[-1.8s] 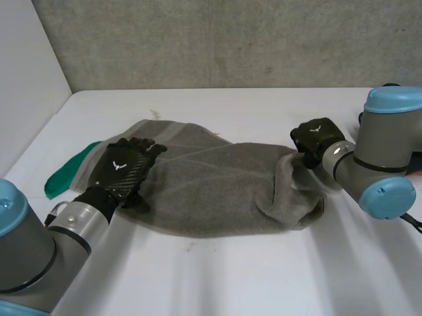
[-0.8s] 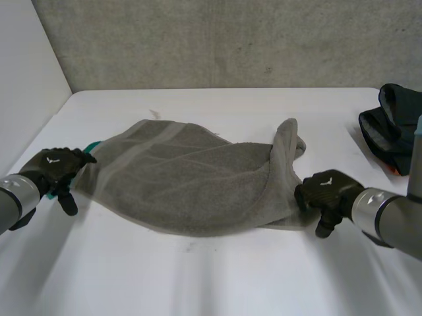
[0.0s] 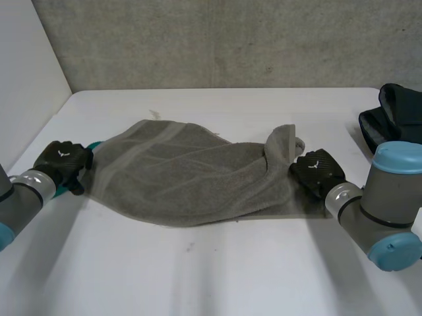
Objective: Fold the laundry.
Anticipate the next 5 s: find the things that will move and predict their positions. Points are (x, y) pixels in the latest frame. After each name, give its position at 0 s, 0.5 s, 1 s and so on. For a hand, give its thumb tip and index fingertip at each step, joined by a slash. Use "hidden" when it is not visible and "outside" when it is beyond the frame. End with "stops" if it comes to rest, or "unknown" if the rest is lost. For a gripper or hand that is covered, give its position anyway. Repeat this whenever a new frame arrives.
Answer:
gray towel: (198, 174) (197, 174) (195, 172) (193, 169) (193, 168) (196, 168) (187, 159) (179, 137) (203, 80) (226, 102) (240, 153)
left black-gloved robot hand: (80, 192)/(89, 167) (87, 192)/(99, 161) (88, 181)/(98, 154) (80, 160)/(87, 145) (76, 149)/(84, 135) (74, 138)/(86, 122) (70, 119)/(82, 104) (66, 101)/(77, 86) outside (120, 128)/(121, 111) (131, 162)/(135, 109)
right black-gloved robot hand: (309, 197)/(293, 175) (309, 207)/(292, 179) (309, 210)/(292, 178) (306, 202)/(292, 171) (307, 196)/(292, 168) (315, 204)/(300, 168) (307, 194)/(295, 164) (306, 156)/(298, 138) (369, 52)/(361, 34) (352, 95)/(342, 76) (345, 170)/(332, 151)

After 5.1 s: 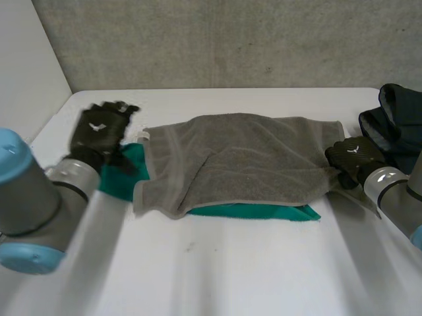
gray towel: (243, 163) (243, 163) (243, 163) (243, 163) (242, 163) (236, 164) (233, 164) (235, 164) (235, 164) (239, 163) (242, 183)
green cloth: (175, 181) (175, 181) (175, 181) (175, 181) (159, 176) (83, 150) (47, 142) (51, 146) stops
left black-gloved robot hand: (134, 171)/(138, 109) (107, 173)/(113, 146) outside (80, 151)/(90, 103) (91, 184)/(107, 142) outside (32, 107)/(28, 49) (102, 198)/(117, 153) (125, 211)/(142, 179) (128, 192)/(136, 172) (106, 207)/(115, 194)
right black-gloved robot hand: (345, 185)/(331, 165) (342, 194)/(328, 174) (341, 199)/(325, 177) (339, 200)/(323, 178) (338, 203)/(322, 181) (339, 205)/(321, 182) (339, 205)/(320, 182) (342, 199)/(325, 176) (344, 202)/(326, 178) (342, 206)/(323, 182) (364, 216)/(342, 197)

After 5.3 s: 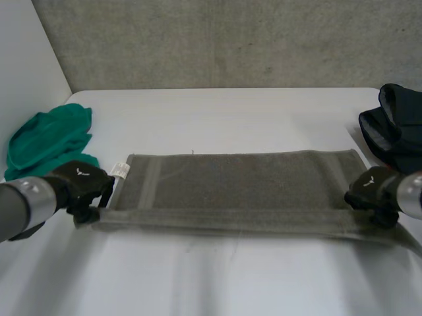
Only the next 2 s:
gray towel: (244, 195) (236, 176) (227, 158) (224, 150) (225, 164)
left black-gloved robot hand: (92, 217)/(102, 207) (96, 194)/(105, 183) (100, 171)/(107, 160) (99, 162)/(106, 150) (85, 194)/(93, 183)
right black-gloved robot hand: (378, 222)/(353, 206) (362, 206)/(344, 188) (346, 191)/(334, 170) (342, 189)/(329, 167) (358, 199)/(348, 181)

